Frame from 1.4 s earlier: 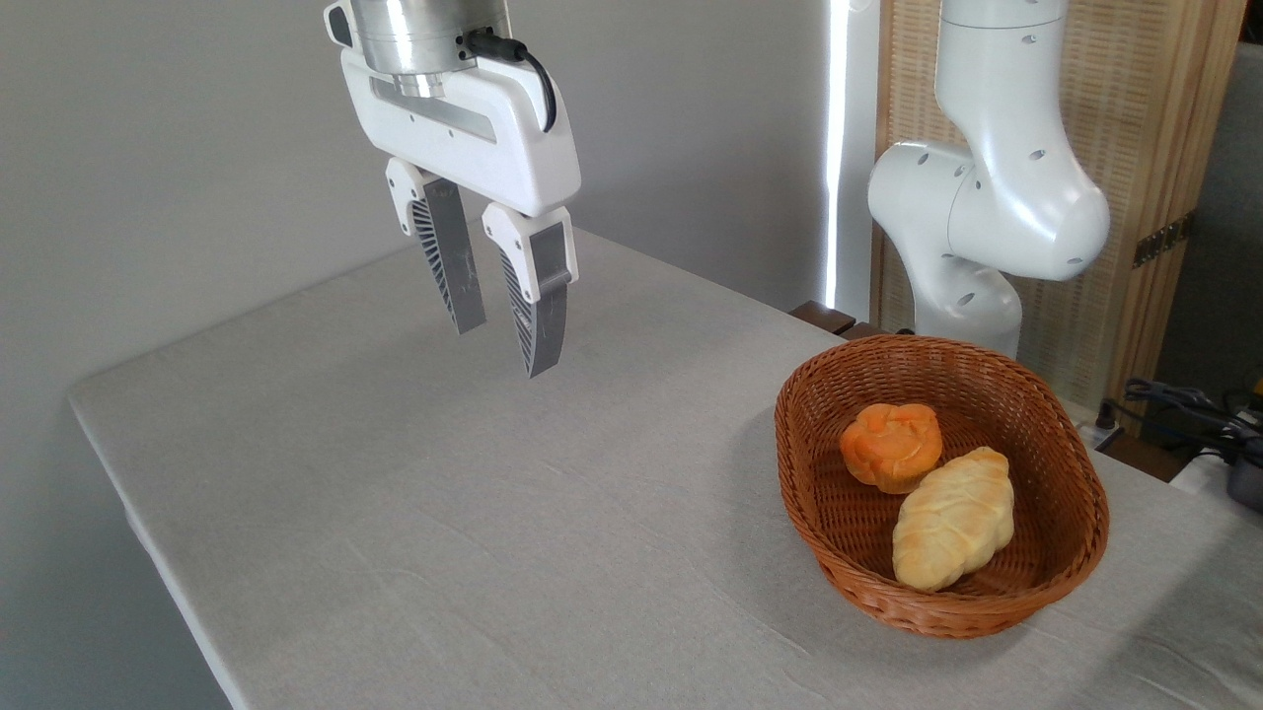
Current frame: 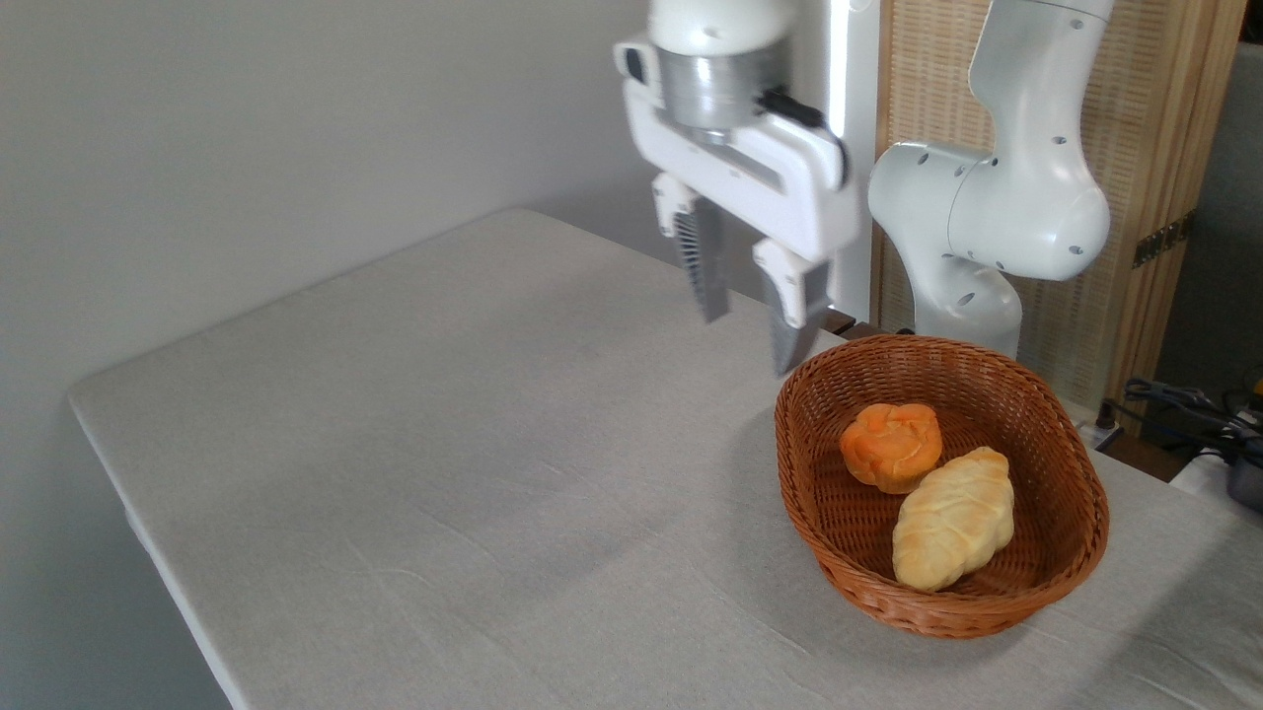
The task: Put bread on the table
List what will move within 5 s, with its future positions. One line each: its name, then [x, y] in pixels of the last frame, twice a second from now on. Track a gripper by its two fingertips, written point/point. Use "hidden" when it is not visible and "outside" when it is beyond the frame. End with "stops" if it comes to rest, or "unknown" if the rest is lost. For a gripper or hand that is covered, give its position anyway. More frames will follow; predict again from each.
round orange bread roll: [892, 448] [892, 448] [892, 448] [892, 447] [893, 439] [762, 386] [533, 380] [422, 404] [424, 411] [433, 444] [436, 458]
robot gripper: [716, 318]/[789, 371] [835, 355]/[896, 410] [856, 408]/[906, 465] [870, 427]/[905, 468] [882, 434]/[906, 461] [752, 379]/[771, 404] [522, 374]/[542, 398] [407, 398]/[430, 424] [403, 396]/[430, 424] [386, 385]/[427, 426] [404, 363]/[457, 409]

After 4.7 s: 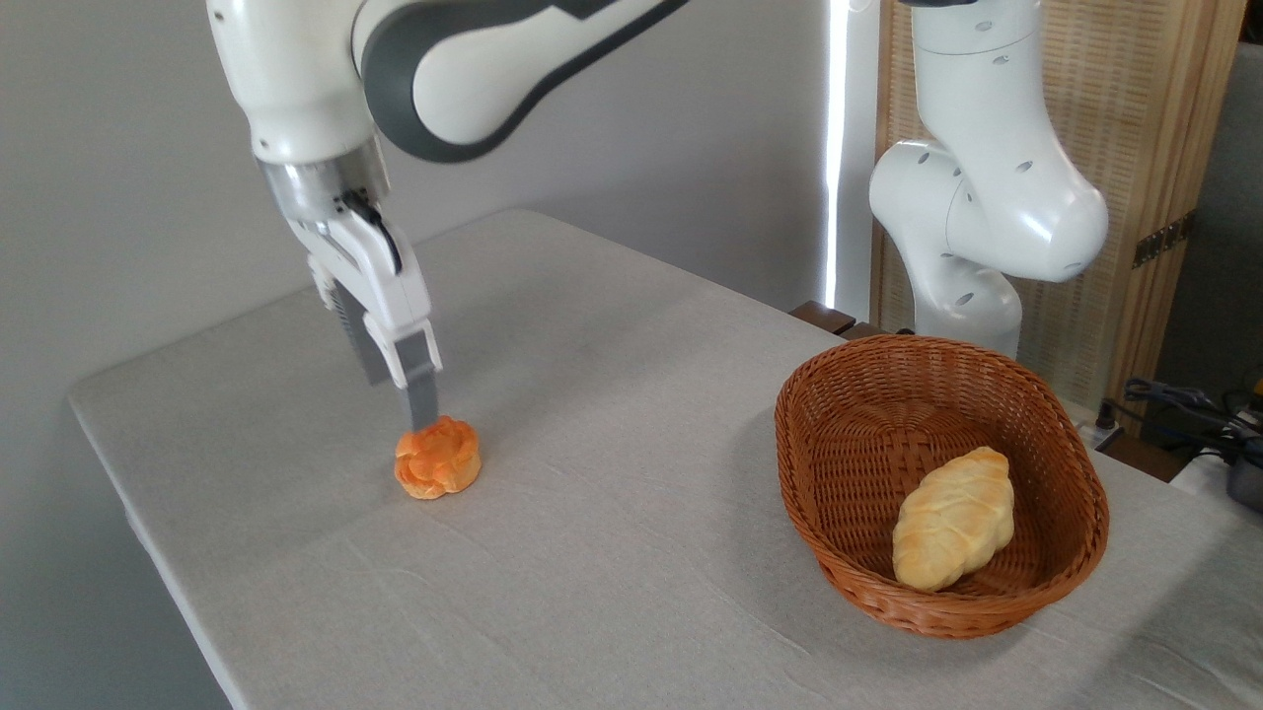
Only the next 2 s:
robot gripper: [379, 381]/[426, 426] [421, 352]/[478, 397] [463, 323]/[530, 369] stops

